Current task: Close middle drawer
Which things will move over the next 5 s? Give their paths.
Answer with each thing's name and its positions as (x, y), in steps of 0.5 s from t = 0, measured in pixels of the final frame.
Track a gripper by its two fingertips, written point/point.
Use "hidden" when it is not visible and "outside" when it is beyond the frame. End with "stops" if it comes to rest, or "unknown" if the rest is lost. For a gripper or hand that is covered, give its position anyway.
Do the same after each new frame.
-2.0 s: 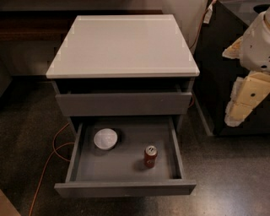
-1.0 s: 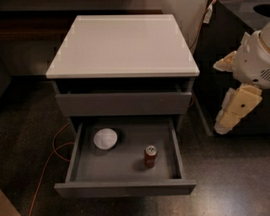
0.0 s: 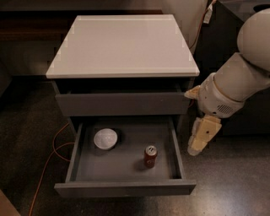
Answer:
robot gripper: (185, 95)/(192, 153) (180, 100)/(189, 158) (167, 109)/(178, 165) (149, 120)/(163, 173) (135, 131)/(150, 183) (125, 145)/(139, 196) (118, 154)/(132, 205) (117, 162)/(127, 204) (118, 178)/(121, 191) (119, 188)/(121, 196) (120, 197)/(122, 202)

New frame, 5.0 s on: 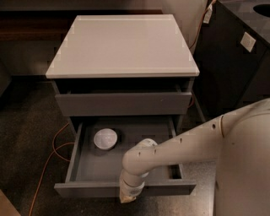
gray drawer: (126, 154) (126, 154) (126, 153) (126, 151) (126, 148) (126, 143) (126, 139) (126, 134) (126, 130) (126, 128) (126, 126)
white bowl: (105, 139) (105, 139) (106, 138) (106, 136) (106, 133) (106, 129) (107, 126) (107, 122) (108, 118) (108, 116) (108, 114)
red soda can: hidden hidden hidden (150, 153) (149, 150) (149, 145) (148, 140) (148, 135) (148, 131) (147, 129) (147, 127)
robot gripper: (120, 197)/(122, 202) (122, 198)/(124, 203) (124, 195)/(125, 200) (126, 191)/(128, 196) (128, 186)/(130, 191) (128, 180)/(130, 184) (129, 175)/(130, 180) (129, 170)/(131, 174) (130, 164)/(132, 168) (132, 161)/(134, 164) (134, 157)/(135, 161)

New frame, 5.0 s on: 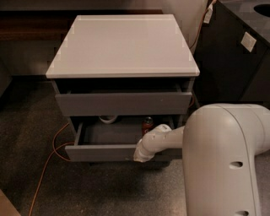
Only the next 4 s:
gray drawer: (126, 126) (126, 123) (126, 119) (126, 116) (126, 113) stops
white bowl: (108, 114) (108, 111) (108, 108) hidden hidden hidden hidden hidden hidden
red soda can: (147, 127) (147, 123) (146, 120) (146, 116) (146, 113) stops
robot gripper: (134, 157)/(135, 161) (135, 153)/(136, 156) (135, 148)/(136, 151) (134, 143)/(136, 146) (135, 139)/(137, 142) (136, 139)/(138, 142) (134, 143)/(135, 146) (132, 146)/(134, 149) (130, 149)/(132, 152)

